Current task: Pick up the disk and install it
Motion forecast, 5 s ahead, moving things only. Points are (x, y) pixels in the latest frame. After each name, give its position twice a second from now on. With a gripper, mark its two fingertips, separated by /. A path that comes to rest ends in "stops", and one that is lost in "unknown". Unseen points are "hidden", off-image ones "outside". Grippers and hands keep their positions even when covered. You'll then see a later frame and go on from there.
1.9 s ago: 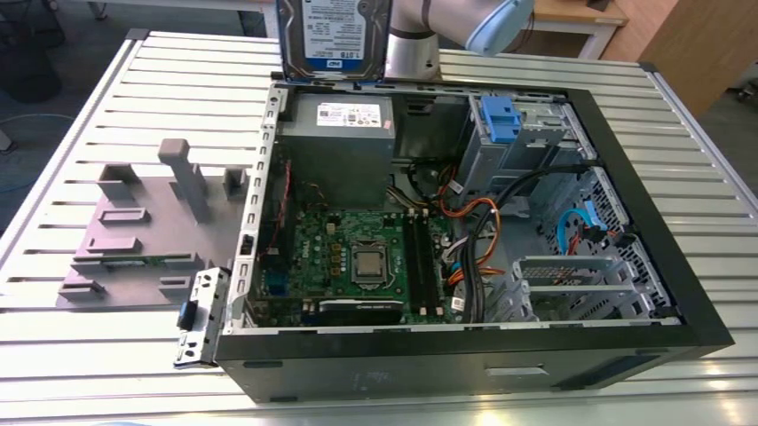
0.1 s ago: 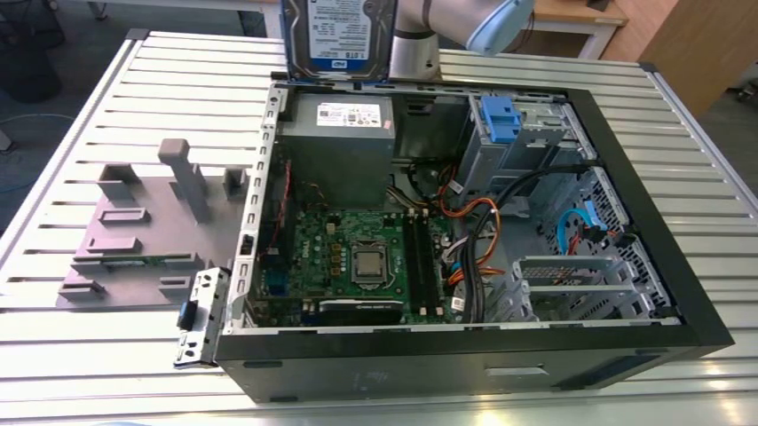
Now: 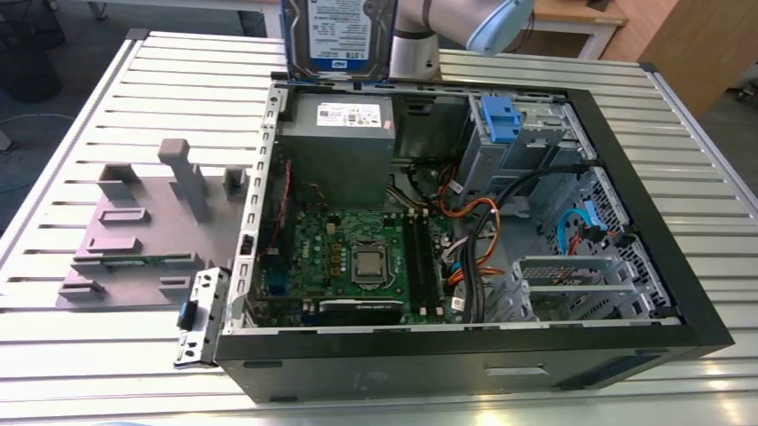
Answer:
hard disk in blue caddy: (340, 20) (341, 20) (342, 20) (343, 20) (345, 20) (347, 20) (349, 21) (351, 21) stops

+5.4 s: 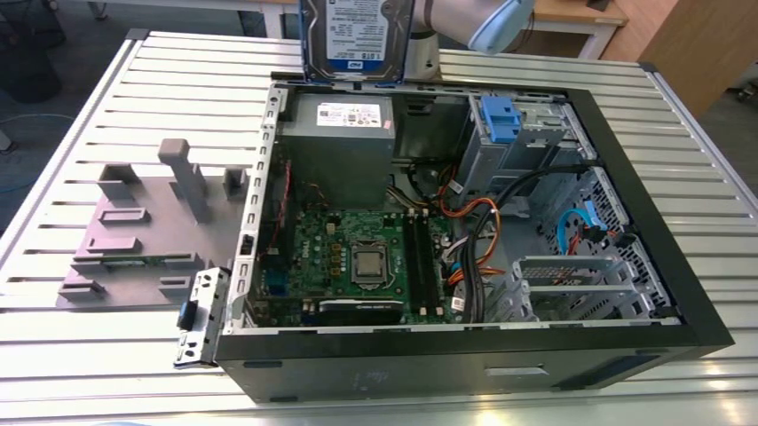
hard disk in blue caddy: (356, 21) (359, 21) (361, 21) (362, 21) (364, 21) (365, 21) (366, 21) (368, 21) stops

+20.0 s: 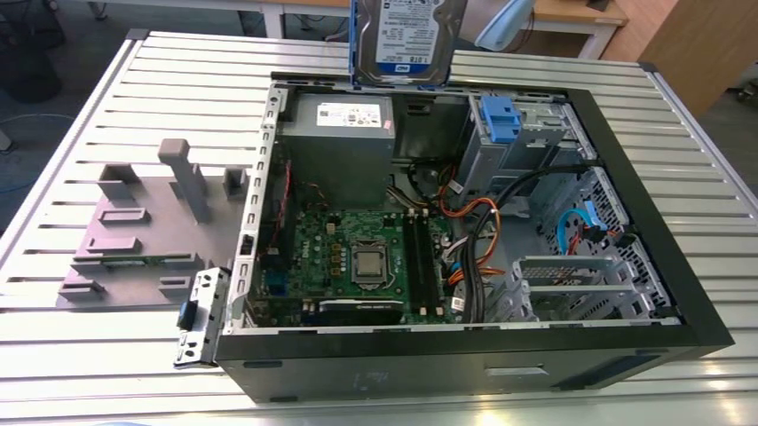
hard disk in blue caddy: (407, 25) (408, 27) (409, 29) (409, 30) (409, 32) (410, 34) (411, 40) (413, 47) (416, 56) (417, 61) (417, 63)
gripper: outside outside outside outside outside outside outside/(392, 3) outside/(392, 7) (391, 9)/(395, 24) stops

